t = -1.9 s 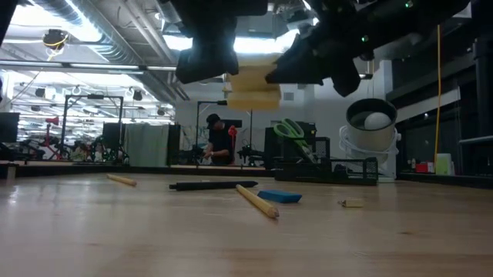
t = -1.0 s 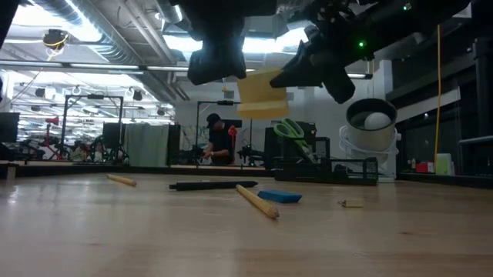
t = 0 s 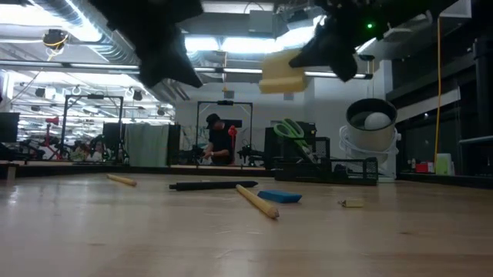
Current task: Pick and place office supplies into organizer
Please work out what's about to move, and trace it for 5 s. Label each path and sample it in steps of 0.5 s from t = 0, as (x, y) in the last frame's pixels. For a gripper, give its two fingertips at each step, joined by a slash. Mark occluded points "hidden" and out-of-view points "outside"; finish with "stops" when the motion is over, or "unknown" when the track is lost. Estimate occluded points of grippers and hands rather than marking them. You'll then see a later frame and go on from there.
yellow sticky note pad: (283, 72) (318, 98) (340, 122) (350, 142) (350, 152) (349, 160) (350, 165) stops
robot's left gripper: (201, 85)/(201, 85) (203, 83)/(203, 84) (204, 89)/(204, 89) (207, 84)/(207, 84) (207, 84)/(207, 84) (210, 79)/(210, 79) (210, 79)/(210, 79) (211, 77)/(211, 78) (199, 87)/(199, 88) (167, 118)/(163, 122) (132, 139)/(122, 143)
robot's right gripper: (291, 64)/(291, 63) (321, 86)/(322, 85) (344, 122)/(344, 121) (350, 135)/(350, 134) (354, 147)/(354, 146) (352, 154)/(353, 147) (343, 144)/(345, 138) (323, 116)/(325, 113) (314, 99)/(314, 99) (306, 93)/(306, 93) (302, 88)/(302, 88)

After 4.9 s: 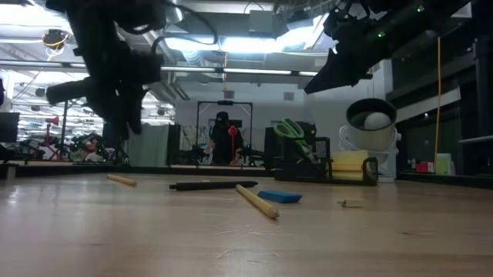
yellow pencil: (122, 180) (122, 180) (122, 180) (124, 180) (126, 180) (143, 158) (172, 123) (197, 102) (215, 88) (222, 76) (221, 75)
robot's left gripper: (139, 135)/(130, 139) (121, 161)/(110, 164) (116, 168)/(106, 170) (109, 181)/(99, 182) (106, 183)/(101, 184) (120, 172)/(119, 172) (150, 134)/(149, 134) (179, 108)/(179, 108) (205, 93)/(204, 93) (212, 81)/(211, 81) (212, 81)/(211, 81)
robot's right gripper: (305, 91)/(305, 91) (299, 83)/(299, 83) (299, 83)/(299, 83) (299, 84)/(299, 84) (299, 84)/(300, 84) (299, 84)/(299, 84) (291, 61)/(291, 62) (277, 43)/(277, 43) (260, 55)/(258, 50) (250, 66)/(249, 58) (246, 67)/(246, 60)

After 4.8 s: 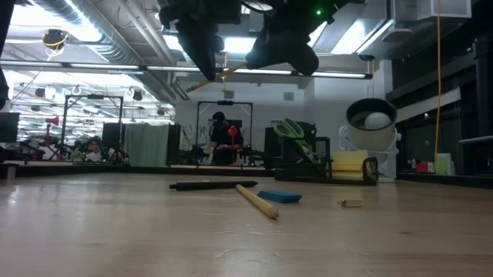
yellow pencil: (221, 75) (221, 74) (222, 73) (251, 78) (288, 86) (306, 97) (319, 109) (322, 126) (311, 138) (318, 144) (318, 144)
robot's left gripper: (212, 81)/(211, 81) (212, 81)/(211, 81) (208, 80)/(207, 79) (195, 68)/(192, 66) (209, 67)/(207, 66) (207, 68)/(207, 68) (207, 62)/(207, 62) stops
robot's right gripper: (248, 67)/(247, 60) (246, 66)/(246, 62) (248, 68)/(248, 65) (272, 62)/(272, 60) (308, 70)/(307, 69) (333, 92)/(332, 91) (338, 100)/(337, 99) (334, 120)/(333, 119) (322, 124)/(321, 123) (324, 125)/(319, 121) (325, 105)/(324, 104)

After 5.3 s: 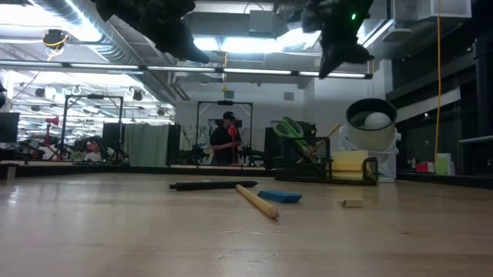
small binder clip: (205, 182) (205, 182) (205, 182) (205, 182) (205, 182) (205, 182) (205, 182) (205, 182) (208, 178) (222, 157) (234, 139)
robot's left gripper: (208, 61)/(208, 61) (200, 82)/(199, 81) (196, 137)/(190, 139) (203, 169)/(195, 172) (209, 174)/(200, 177) (208, 189)/(198, 192) (209, 188)/(199, 191) (202, 191)/(194, 193) (201, 191)/(195, 192) (218, 169)/(213, 170) (234, 138)/(232, 140)
robot's right gripper: (321, 79)/(321, 79) (319, 53)/(319, 53) (312, 70)/(312, 70) (306, 63)/(306, 63) (310, 84)/(310, 84) (309, 83)/(309, 83) (309, 83)/(309, 83) (310, 83)/(310, 83) (310, 83)/(310, 83) (308, 81)/(308, 82) (291, 99)/(292, 101)

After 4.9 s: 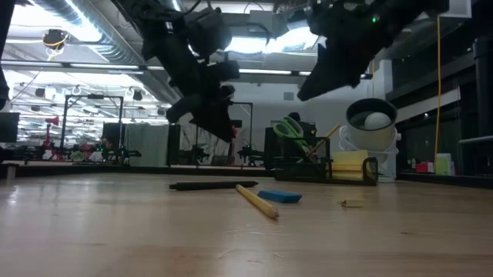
small binder clip: (233, 140) (241, 133) (263, 110) (273, 98) (276, 94) (275, 94) (274, 95) (276, 101) (293, 128) (305, 148) (307, 154)
robot's left gripper: (233, 139)/(231, 142) (241, 132)/(239, 134) (262, 107)/(261, 111) (269, 98)/(268, 101) (272, 92)/(272, 96) (272, 93)/(272, 96) (271, 94)/(271, 97) (264, 98)/(263, 104) (263, 84)/(263, 86) (262, 75)/(261, 76) (262, 76)/(261, 76)
robot's right gripper: (298, 97)/(299, 98) (288, 100)/(292, 108) (284, 95)/(288, 105) (276, 82)/(280, 93) (275, 90)/(279, 99) (275, 90)/(277, 96) (276, 93)/(276, 94) (278, 97)/(278, 97) (300, 131)/(300, 131) (307, 149)/(307, 149) (307, 152)/(310, 152)

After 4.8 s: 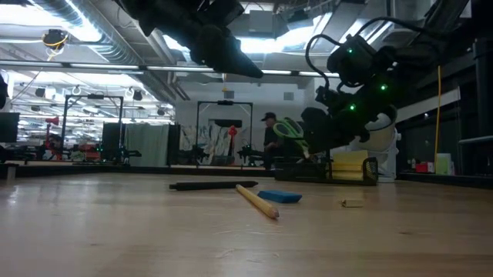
black pen: (213, 185) (213, 185) (213, 185) (213, 185) (213, 185) (222, 185) (225, 184) (218, 183) stops
robot's left gripper: (262, 75)/(261, 76) (260, 79)/(259, 79) (223, 112)/(222, 112) (207, 122)/(207, 121) (205, 176)/(207, 176) (214, 193)/(216, 193) (214, 191)/(215, 193) (214, 182)/(215, 186) (212, 176)/(213, 181) (208, 181)/(210, 185) (199, 193)/(201, 196)
robot's right gripper: (308, 152)/(309, 152) (299, 145)/(303, 146) (286, 111)/(287, 112) (282, 93)/(282, 94) (280, 86)/(280, 87) stops

